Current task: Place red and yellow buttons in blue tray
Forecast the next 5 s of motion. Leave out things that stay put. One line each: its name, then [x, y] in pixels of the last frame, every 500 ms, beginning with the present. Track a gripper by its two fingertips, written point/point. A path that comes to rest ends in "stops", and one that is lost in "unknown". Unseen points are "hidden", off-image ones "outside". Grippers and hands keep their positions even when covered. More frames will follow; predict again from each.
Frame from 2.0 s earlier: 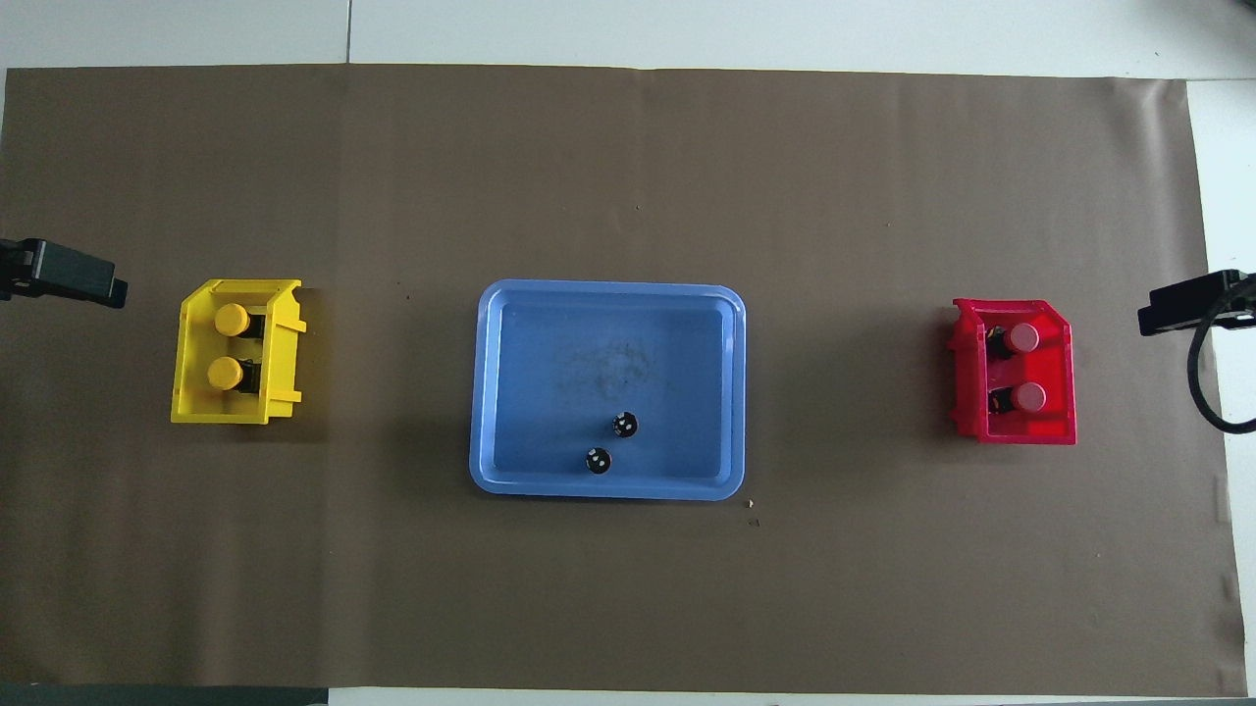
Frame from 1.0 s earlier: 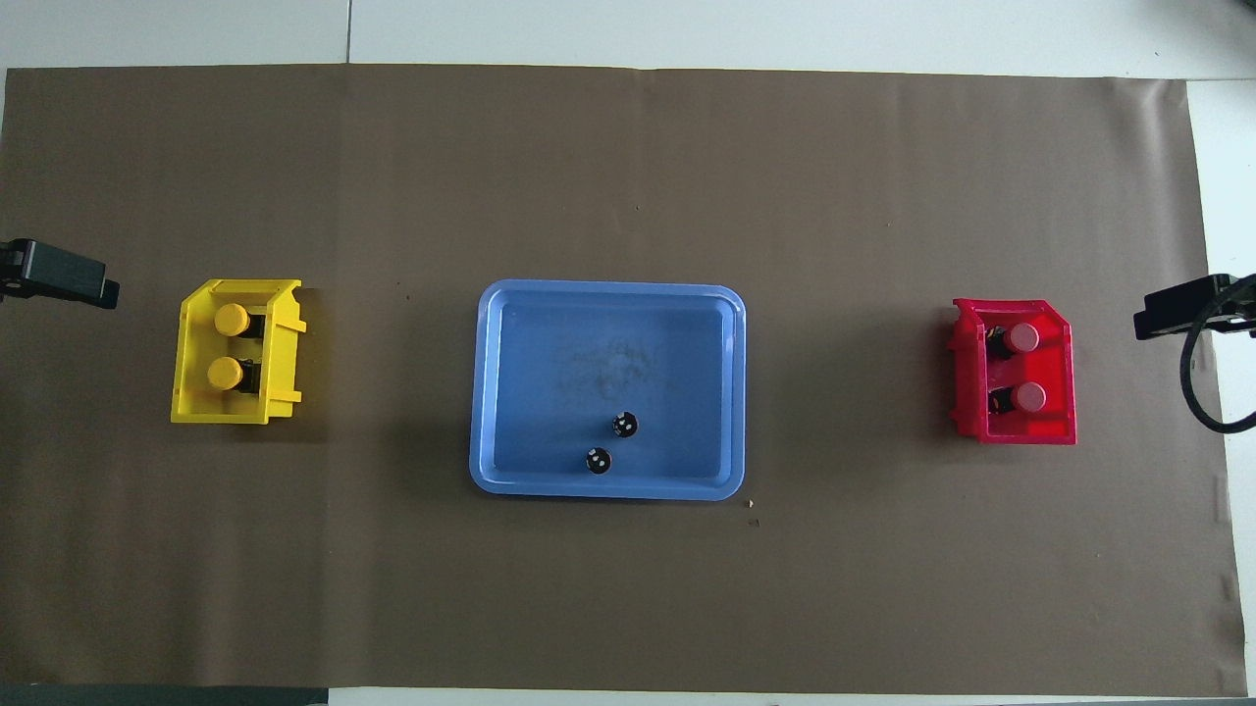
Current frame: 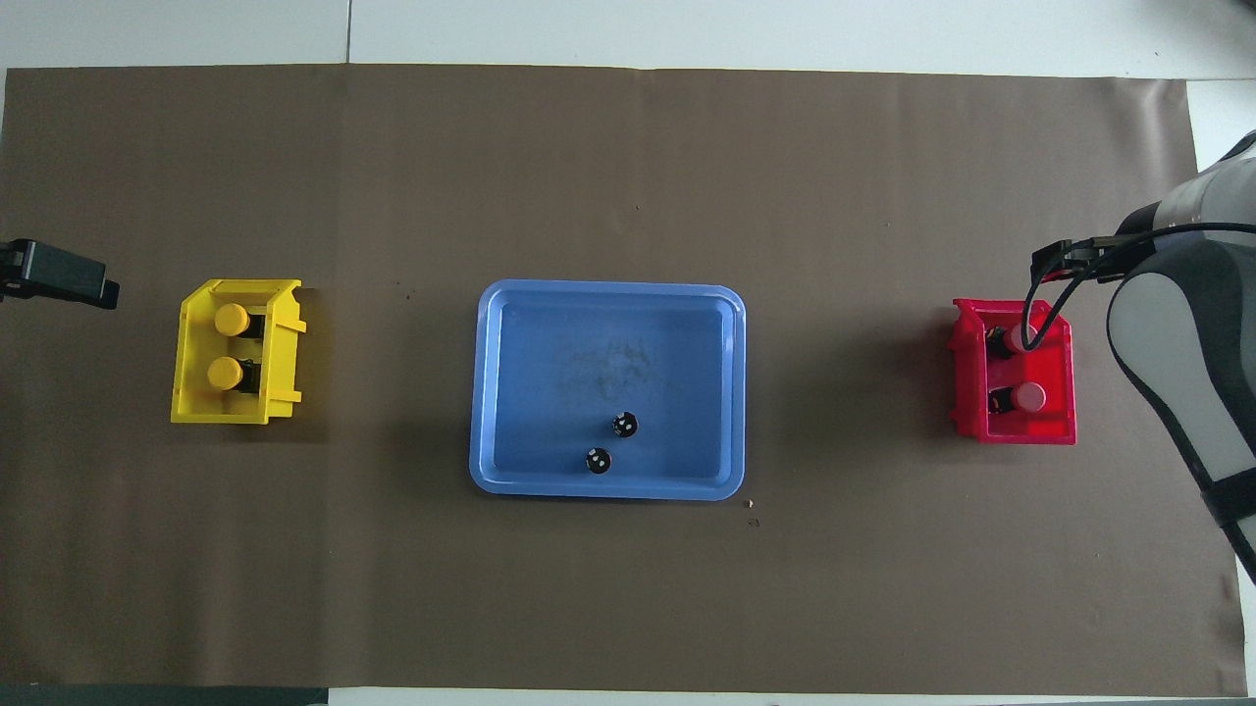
red push button: [1015, 339] [1015, 339] [1015, 339] [1020, 334] [1034, 322] [941, 279] hidden hidden hidden [626, 337] [626, 337]
yellow push button: [239, 322] [239, 322] [239, 322] [239, 322] [239, 322] [239, 322] [239, 322] [239, 322] [239, 322] [239, 322] [327, 329]
robot's left gripper: [110, 295]/[5, 290] [111, 295]/[6, 290] [112, 302]/[8, 298] [115, 314]/[12, 310] [112, 319]/[8, 316] [150, 296]/[68, 299] [219, 291]/[154, 296] [242, 305]/[184, 309] [256, 309]/[200, 313] [253, 315]/[221, 317] [238, 282]/[202, 287]
robot's right gripper: [1099, 271]/[1037, 273] [1061, 295]/[1004, 296] [1049, 319]/[998, 323] [1044, 329]/[995, 332] [1047, 319]/[1014, 322] [1039, 251]/[1000, 256] [726, 290]/[691, 285] [648, 321]/[616, 315] [654, 336]/[614, 329] [833, 276]/[749, 264] [1069, 317]/[984, 321]

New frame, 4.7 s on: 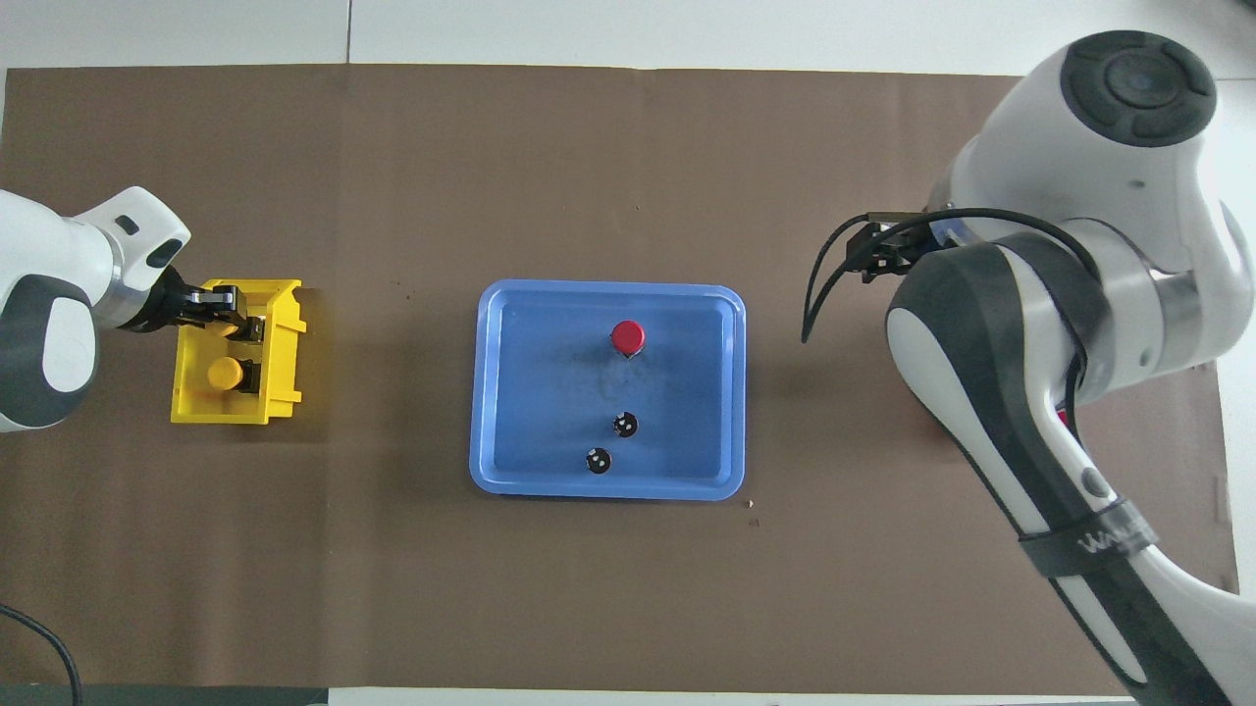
yellow push button: [235, 324] [411, 335] [549, 343] [567, 341] stops
yellow push button: [233, 375] hidden hidden [233, 375] [233, 375] [233, 375] [233, 375] [233, 375] [223, 366] [256, 350] [371, 339]
robot's left gripper: [239, 314]/[207, 316] [412, 287]/[378, 297] [556, 327]/[526, 339] [575, 319]/[521, 340] [373, 295]/[286, 301] [245, 313]/[166, 317] [240, 351]/[182, 354] [254, 361]/[201, 363] [247, 366]/[210, 367] [186, 322]/[147, 325] [399, 325]/[364, 333]
robot's right gripper: [985, 287]/[894, 283] [1091, 341]/[1015, 346] [1069, 366]/[1007, 372] [1066, 377]/[1009, 383] [1056, 383]/[1005, 389] [1047, 389]/[1001, 395] [1044, 395]/[1010, 400] [1066, 377]/[1033, 383] [930, 283]/[891, 284] [727, 307]/[694, 303] [724, 338]/[693, 335]

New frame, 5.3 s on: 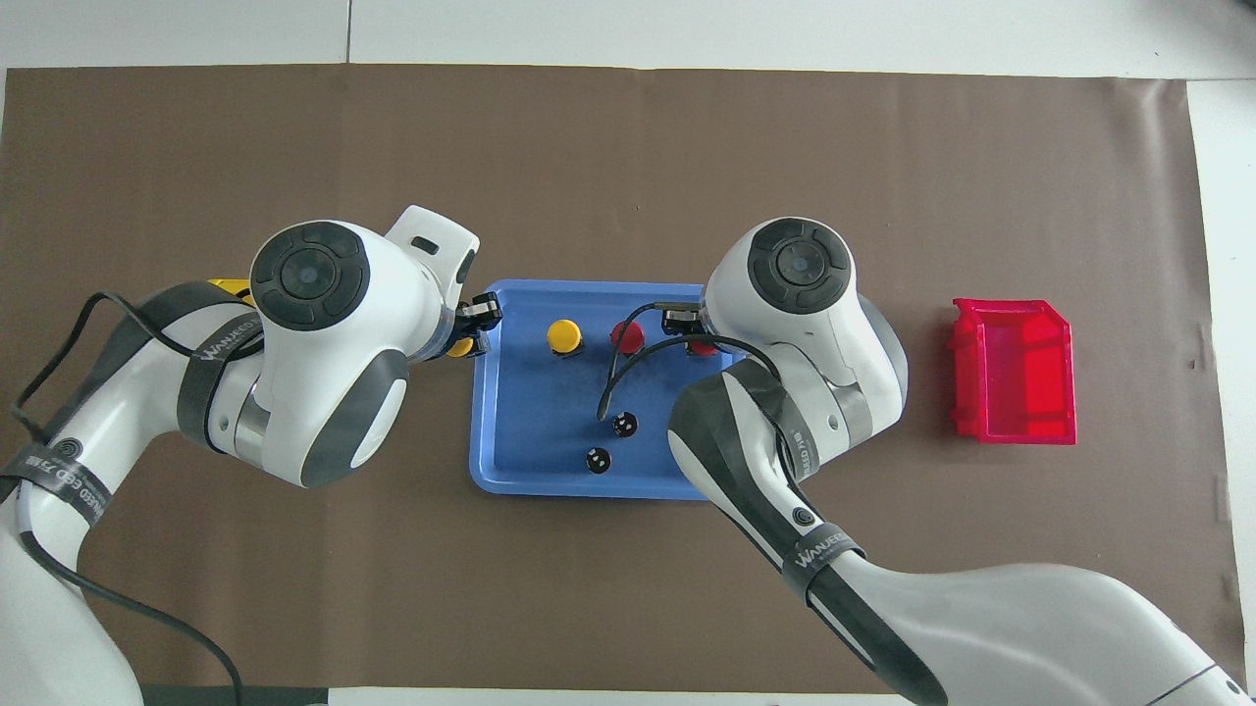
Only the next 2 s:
yellow push button: [463, 343] [492, 348] [510, 349] stops
robot's left gripper: [467, 327]/[435, 337] [507, 332]/[476, 342] [527, 335]/[483, 349] [442, 295]/[357, 305] [255, 266]/[157, 272]
robot's right gripper: [738, 337]/[692, 332] [942, 278]/[855, 261] [1142, 310]/[1036, 297] [1251, 314]/[1138, 301] [1247, 313]/[1134, 302]

